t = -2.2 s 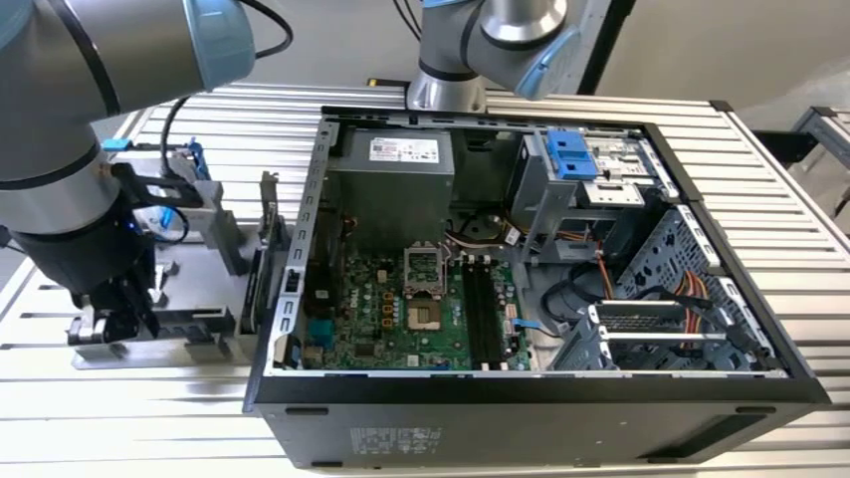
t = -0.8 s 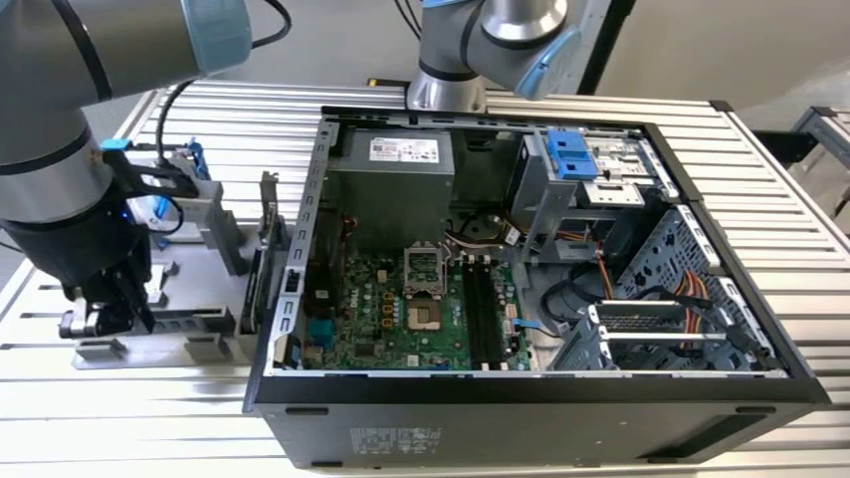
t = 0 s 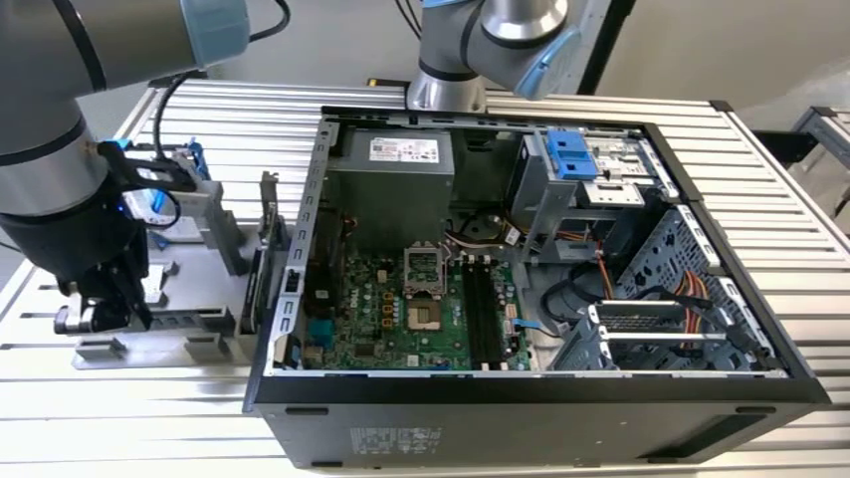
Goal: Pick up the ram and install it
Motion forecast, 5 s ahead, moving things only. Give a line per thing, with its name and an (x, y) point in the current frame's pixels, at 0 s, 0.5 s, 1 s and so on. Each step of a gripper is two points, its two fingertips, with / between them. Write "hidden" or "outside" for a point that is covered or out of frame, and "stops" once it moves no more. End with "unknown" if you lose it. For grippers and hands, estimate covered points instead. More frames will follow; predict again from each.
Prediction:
RAM stick: (138, 324) (135, 322) (132, 320) (130, 317) (127, 314) (124, 311) (122, 309) (119, 306) (116, 304) (113, 301) (110, 298)
black gripper: (143, 325)/(145, 319) (140, 323)/(142, 317) (139, 320)/(140, 313) (137, 317)/(138, 310) (135, 314)/(136, 307) (132, 311)/(133, 305) (129, 309)/(131, 302) (127, 306)/(128, 300) (125, 304)/(126, 297) (123, 301)/(124, 294) (121, 298)/(122, 292)

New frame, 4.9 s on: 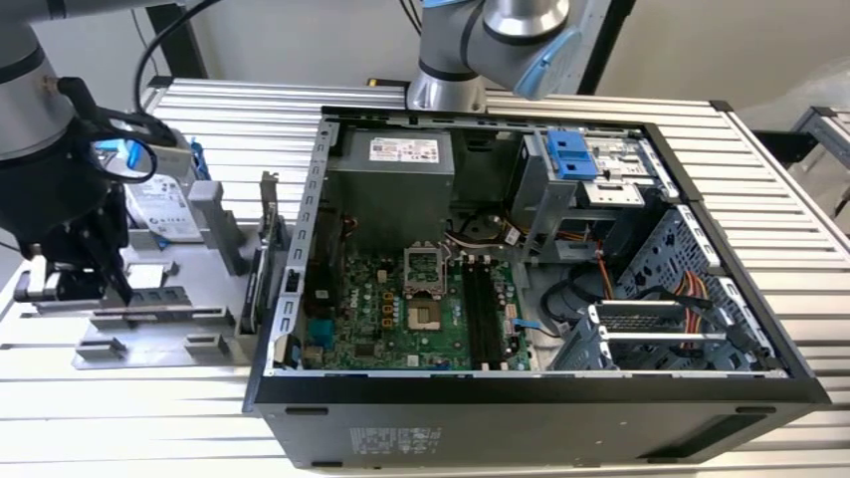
RAM stick: (110, 299) (108, 297) (106, 294) (103, 292) (101, 289) (98, 287) (95, 284) (94, 281) (92, 278) stops
black gripper: (121, 299)/(122, 292) (119, 297)/(121, 290) (118, 294)/(119, 288) (115, 292)/(117, 285) (113, 289)/(114, 283) (110, 287)/(111, 280) (107, 284)/(109, 277) (105, 281)/(106, 275) (102, 278)/(104, 272) (100, 276)/(101, 269) (98, 273)/(99, 266)

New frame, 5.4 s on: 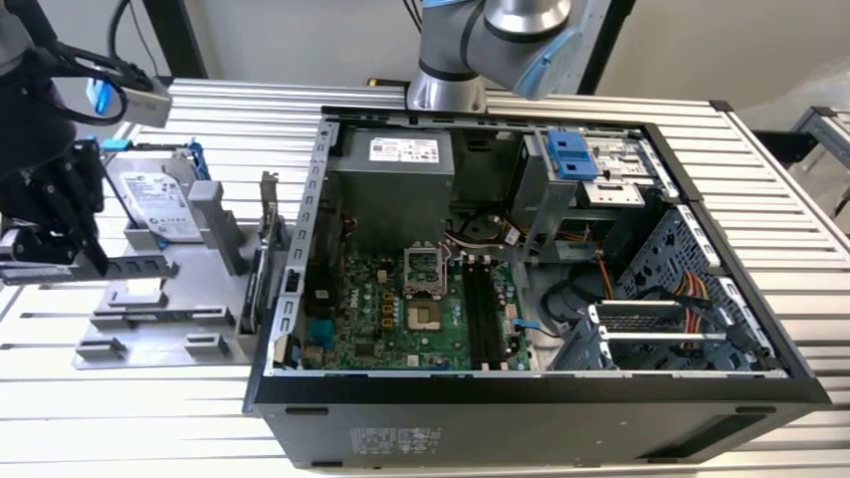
RAM stick: (89, 271) (87, 268) (84, 265) (81, 262) (78, 260) (75, 257) (73, 255) (71, 253) (68, 250) stops
black gripper: (96, 271)/(97, 264) (94, 268)/(95, 261) (91, 265)/(92, 258) (89, 262)/(90, 256) (87, 260)/(89, 253) (85, 257)/(86, 251) (83, 255)/(84, 248) (81, 253)/(82, 246) (79, 250)/(80, 243) (77, 247)/(78, 241) (74, 244)/(76, 238)

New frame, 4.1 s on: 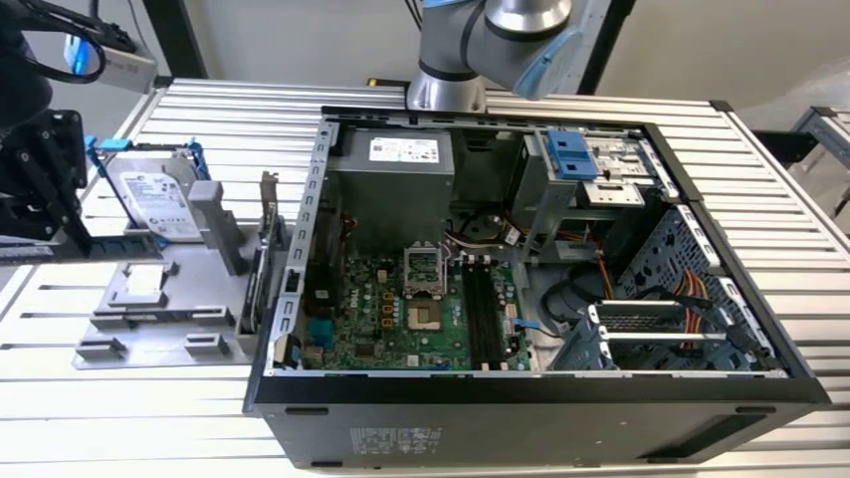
RAM stick: (68, 250) (66, 247) (63, 244) (61, 242) (59, 239) (56, 236) (53, 233) stops
black gripper: (78, 250)/(80, 243) (76, 247)/(78, 240) (74, 244)/(75, 237) (72, 241)/(73, 234) (69, 238)/(71, 231) (67, 235)/(69, 229) (65, 233)/(66, 226) stops

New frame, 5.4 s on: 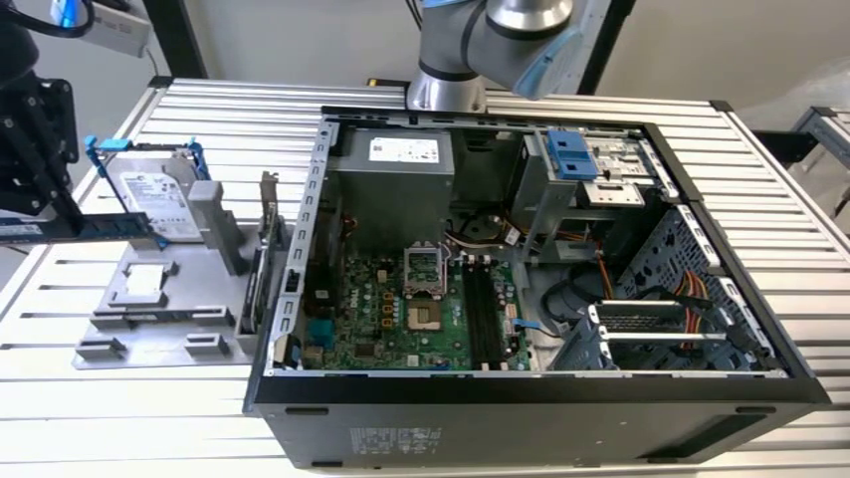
RAM stick: (56, 228) (62, 228) (69, 228) (76, 228) (78, 228) (80, 228) (83, 228) (89, 228) (96, 228) (101, 228) (106, 228)
black gripper: (70, 228)/(72, 222) (76, 228)/(77, 222) (82, 228)/(84, 222) (89, 228)/(90, 222) (91, 228)/(93, 222) (93, 228)/(95, 222) (97, 228)/(99, 222) (103, 228)/(105, 222) (109, 228)/(110, 222) (116, 228)/(118, 222) (123, 228)/(124, 222)

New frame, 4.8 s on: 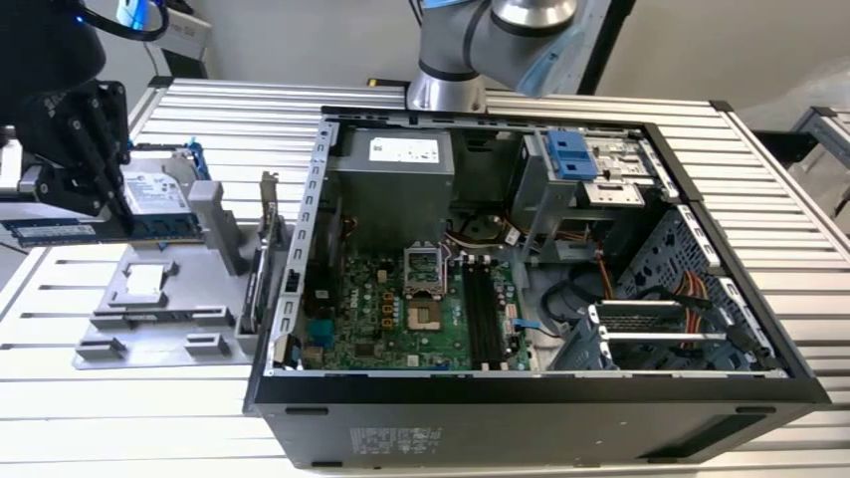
RAM stick: (104, 228) (109, 228) (115, 228) (120, 228) (125, 228) (130, 228) (135, 228) (140, 228) (145, 228) (149, 228) (153, 229)
black gripper: (121, 228)/(122, 222) (126, 228)/(128, 222) (132, 228)/(133, 222) (137, 228)/(139, 222) (142, 228)/(144, 222) (147, 228)/(149, 222) (152, 228)/(153, 222) (157, 228)/(158, 222) (162, 228)/(163, 222) (167, 229)/(168, 223) (171, 230)/(172, 224)

